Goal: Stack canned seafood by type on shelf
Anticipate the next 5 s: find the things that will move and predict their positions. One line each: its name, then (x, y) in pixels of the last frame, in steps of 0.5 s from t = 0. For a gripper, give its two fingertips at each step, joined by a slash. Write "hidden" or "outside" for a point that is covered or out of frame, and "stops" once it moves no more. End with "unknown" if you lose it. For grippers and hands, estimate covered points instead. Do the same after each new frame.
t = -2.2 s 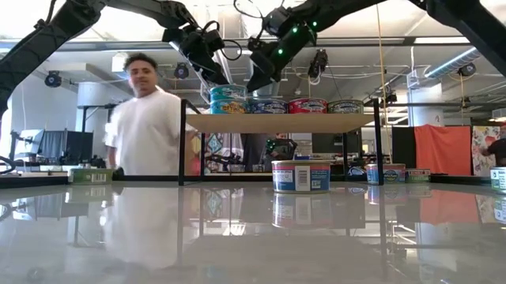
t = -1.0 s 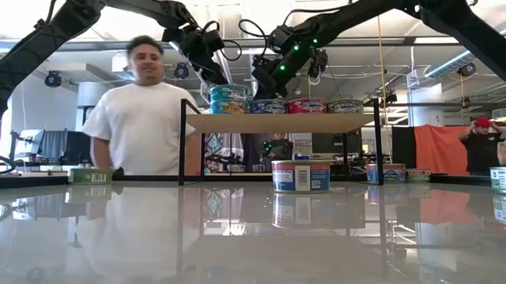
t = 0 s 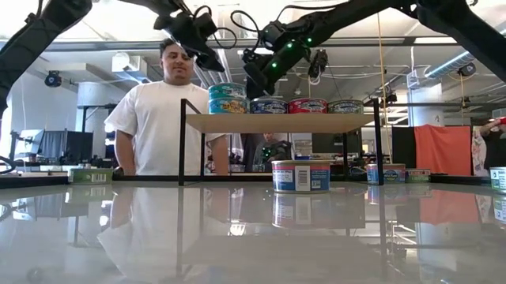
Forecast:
blue Wild Planet can: (301, 176) (301, 176) (301, 176) (301, 176) (301, 176) (298, 176) (278, 178) (255, 179) (243, 180) (228, 180) (217, 181)
robot's left gripper: (224, 70)/(212, 54) (224, 46)/(207, 25) (222, 26)/(203, 4) (188, 33)/outside (137, 44)/outside (153, 109)/(134, 51) (162, 122)/(176, 86) (181, 185)/(204, 170) (157, 174)/(166, 159) (152, 187)/(168, 173) (120, 200)/(104, 176)
robot's right gripper: (238, 102)/(238, 102) (243, 66)/(244, 66) (249, 25)/(249, 25) outside (288, 83)/(289, 83) (299, 140)/(299, 140) (284, 145)/(284, 146) (301, 157)/(302, 157) (295, 157)/(295, 157) (274, 158)/(275, 158) (290, 103)/(290, 105)

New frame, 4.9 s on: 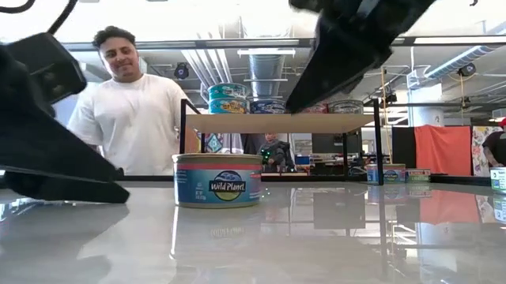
blue Wild Planet can: (217, 181) (217, 181) (218, 181) (220, 181) (225, 181) (241, 181) (258, 90) (273, 61) (279, 89) (278, 101) (277, 103)
robot's left gripper: (124, 199)/(109, 178) (130, 195)/(128, 167) (142, 204)/(150, 186) (149, 191)/(162, 187) (192, 191)/(222, 191) (201, 180)/(235, 177) (169, 104)/(187, 95) (164, 103)/(175, 91) (186, 81)/(192, 67) (186, 76)/(190, 61) (195, 4)/outside
robot's right gripper: (290, 113)/(290, 114) (302, 121)/(300, 131) (278, 172)/(275, 170) (233, 197)/(237, 183) (223, 195)/(230, 181) (222, 197)/(234, 186) (246, 105)/(251, 115) (265, 61)/(277, 66) (270, 93)/(285, 98) (269, 103)/(285, 108) (270, 106)/(287, 110)

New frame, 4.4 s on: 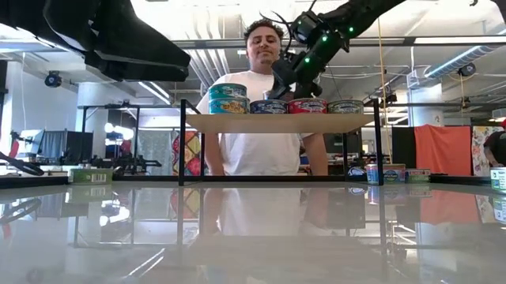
robot's left gripper: (186, 76)/(190, 61) (191, 13)/outside (218, 30)/(220, 21) (242, 58)/(247, 53) (261, 72)/(263, 67) (271, 80)/(271, 80) (275, 99)/(275, 99) (271, 108)/(271, 108) stops

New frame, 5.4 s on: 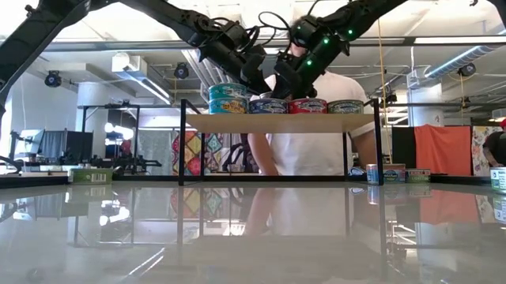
robot's left gripper: (270, 110)/(270, 110) (270, 110)/(270, 110) (270, 110)/(270, 110) (270, 110)/(270, 110) (269, 111)/(269, 111) (268, 109)/(268, 109) (279, 98)/(279, 98) (276, 105)/(276, 105) (274, 109)/(274, 109) stops
robot's right gripper: (270, 106)/(282, 111) (271, 107)/(283, 111) (271, 106)/(282, 112) (269, 101)/(280, 109) (274, 104)/(284, 109) (268, 102)/(280, 110) (265, 104)/(276, 110) (263, 103)/(275, 109) (268, 105)/(278, 108) (271, 104)/(280, 108) (279, 90)/(287, 94)

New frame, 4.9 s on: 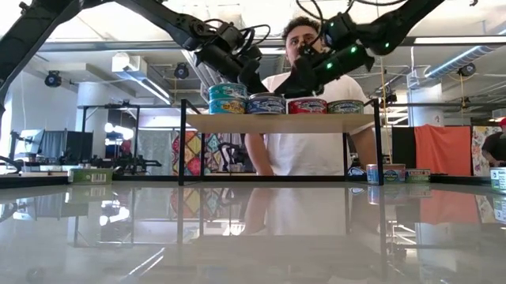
blue Wild Planet can: (386, 174) (386, 174) (386, 174) (386, 174) (386, 174) (386, 174) (386, 174) (386, 174) (386, 174) (410, 174) (431, 174)
robot's left gripper: (271, 111)/(271, 111) (273, 87)/(273, 87) (259, 41)/(259, 41) (228, 25)/(228, 25) (213, 24)/(213, 24) (205, 36)/(205, 36) (211, 21)/(211, 21) (212, 17)/(212, 17) (215, 12)/(215, 12) (215, 13)/(215, 13) (212, 7)/(212, 7)
robot's right gripper: (274, 94)/(283, 98) (315, 80)/(323, 84) (379, 86)/(384, 87) (409, 127)/(408, 126) (386, 145)/(386, 145) (397, 133)/(397, 133) (393, 130)/(393, 130) (399, 148)/(399, 148) (399, 167)/(400, 168) (438, 166)/(440, 166) (435, 142)/(437, 142)

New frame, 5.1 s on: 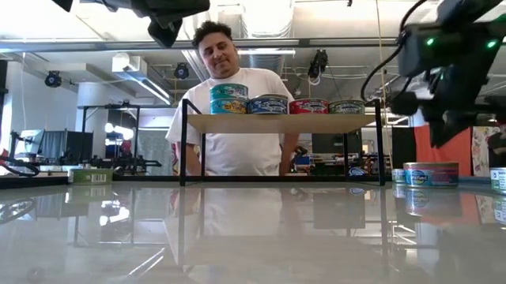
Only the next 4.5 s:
blue Wild Planet can: (431, 174) (394, 175) (347, 177) (309, 179) (309, 179) (309, 179) (296, 179) (285, 178) (285, 123) (277, 62)
robot's left gripper: (211, 4)/(211, 4) outside (154, 35)/(154, 35) (207, 116)/(207, 112) (223, 166)/(232, 157) (234, 185)/(247, 177) (252, 194)/(269, 190) (254, 188)/(270, 187) (232, 147)/(244, 144) (199, 55)/(198, 44)
robot's right gripper: (438, 145)/(439, 145) (413, 171)/(414, 171) (333, 177)/(335, 177) (331, 99)/(332, 101) (354, 118)/(349, 104) (382, 178)/(353, 175) (325, 194)/(300, 182) (297, 194)/(280, 187) (291, 144)/(276, 148) (282, 50)/(283, 64)

